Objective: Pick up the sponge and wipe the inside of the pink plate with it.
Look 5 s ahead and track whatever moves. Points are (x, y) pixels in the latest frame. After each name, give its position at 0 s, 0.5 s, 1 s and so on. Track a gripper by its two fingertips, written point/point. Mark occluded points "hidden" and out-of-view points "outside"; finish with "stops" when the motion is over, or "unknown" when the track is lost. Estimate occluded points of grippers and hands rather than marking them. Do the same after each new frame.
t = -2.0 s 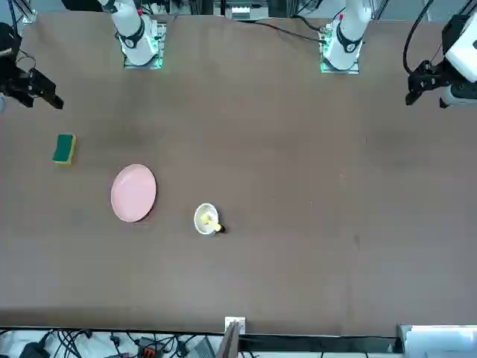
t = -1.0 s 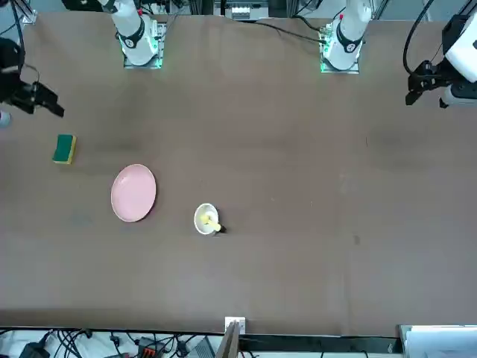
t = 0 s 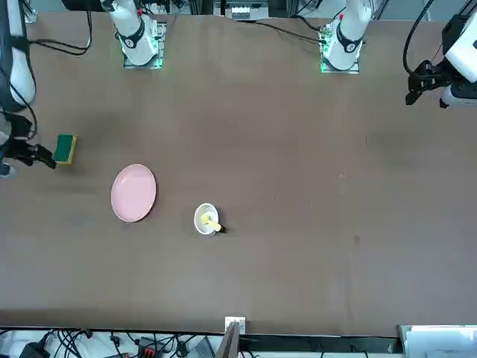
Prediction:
green and yellow sponge: (65, 149) (65, 149) (65, 149) (65, 149) (65, 149) (65, 149) (65, 149) (65, 149) (65, 150) (64, 152) (61, 164)
left gripper: (54, 166)/(31, 164) (63, 166)/(43, 164) (72, 160)/(54, 157) (68, 155)/(51, 153) (69, 153)/(52, 151) (72, 153)/(55, 151) (74, 153)/(56, 151) (73, 153)/(58, 151) (72, 153)/(60, 151) (69, 155)/(61, 153) (67, 167)/(59, 164)

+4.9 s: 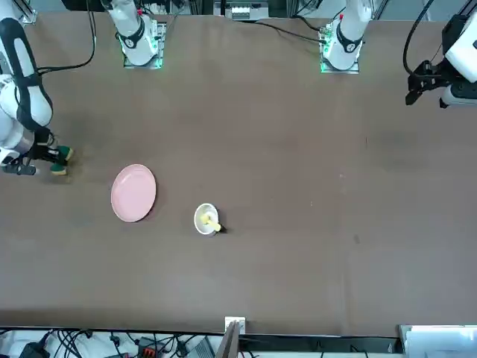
green and yellow sponge: (61, 160) (63, 175) (100, 186) (130, 194) (135, 192) (136, 186) (135, 182) (127, 182) (123, 186) (125, 193) (130, 198)
left gripper: (66, 163)/(58, 160) (69, 179)/(60, 177) (106, 190)/(97, 187) (135, 199)/(127, 195) (140, 197)/(132, 193) (141, 191)/(133, 188) (139, 187)/(132, 183) (131, 188)/(124, 184) (127, 191)/(120, 187) (129, 198)/(122, 194) (135, 204)/(127, 200)

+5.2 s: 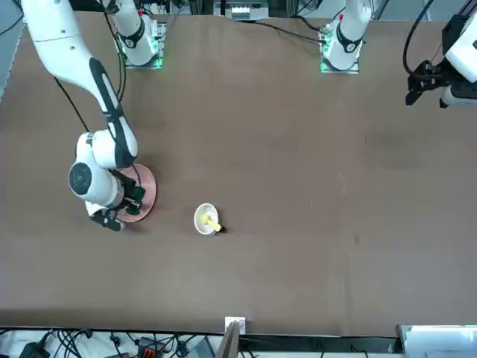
green and yellow sponge: (135, 201) (141, 199) (141, 191) (140, 184) (133, 181) (128, 185) (128, 193) (128, 201) (134, 198) (139, 196) (145, 194)
left gripper: (139, 206)/(132, 202) (146, 204)/(138, 201) (146, 197)/(138, 193) (144, 190)/(137, 186) (137, 187)/(129, 183) (132, 191)/(125, 187) (132, 198)/(125, 195) (133, 206)/(125, 202) (138, 204)/(131, 200) (144, 201)/(136, 198) (149, 199)/(142, 195)

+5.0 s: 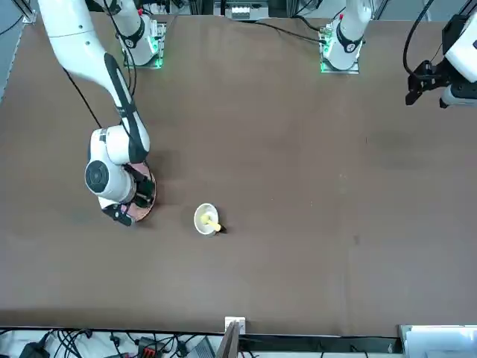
green and yellow sponge: (145, 194) (137, 187) (130, 180) (124, 187) (118, 193) (104, 181) (75, 167) (62, 160) (57, 156) (56, 156) (58, 159)
left gripper: (149, 199)/(142, 195) (142, 192)/(135, 188) (135, 185)/(127, 181) (129, 192)/(121, 188) (123, 197)/(115, 193) (108, 185)/(100, 181) (80, 171)/(71, 167) (69, 164)/(60, 161) (63, 159)/(55, 157) (61, 158)/(51, 156) (63, 160)/(49, 160)

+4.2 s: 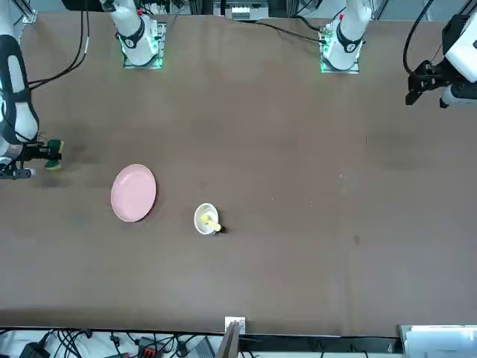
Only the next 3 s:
green and yellow sponge: (54, 154) (57, 158) (59, 161) stops
left gripper: (60, 157)/(52, 154) (62, 159)/(50, 158) (64, 161)/(49, 162) (58, 165)/(38, 167) (46, 170)/(18, 173) (47, 159)/(15, 163) (37, 126)/(4, 130)

